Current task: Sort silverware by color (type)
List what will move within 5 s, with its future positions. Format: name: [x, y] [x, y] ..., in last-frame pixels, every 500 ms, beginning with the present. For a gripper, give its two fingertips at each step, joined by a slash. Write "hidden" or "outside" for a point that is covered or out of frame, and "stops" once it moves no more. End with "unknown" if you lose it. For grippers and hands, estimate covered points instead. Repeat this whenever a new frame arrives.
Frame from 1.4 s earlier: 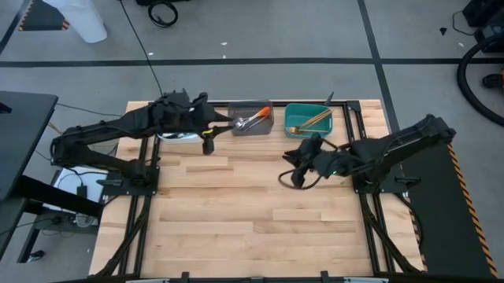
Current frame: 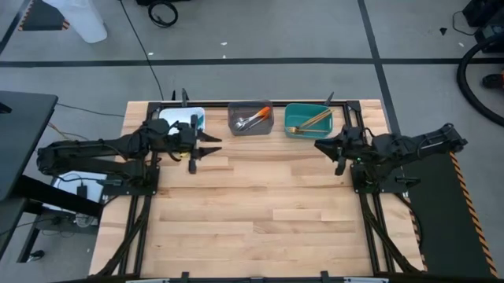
robot's left gripper: [222, 141]/[222, 148] [212, 147]/[212, 154] [206, 152]/[206, 158] [205, 157]/[204, 163] [205, 159]/[204, 165] [204, 162]/[204, 168] [204, 159]/[203, 165] [198, 159]/[197, 164] stops
robot's right gripper: [314, 144]/[314, 141] [324, 140]/[324, 137] [325, 142]/[325, 139] [323, 144]/[323, 141] [321, 148]/[321, 145] [321, 157]/[320, 154] [320, 162]/[319, 159] [326, 152]/[325, 150] [322, 151]/[322, 149] stops

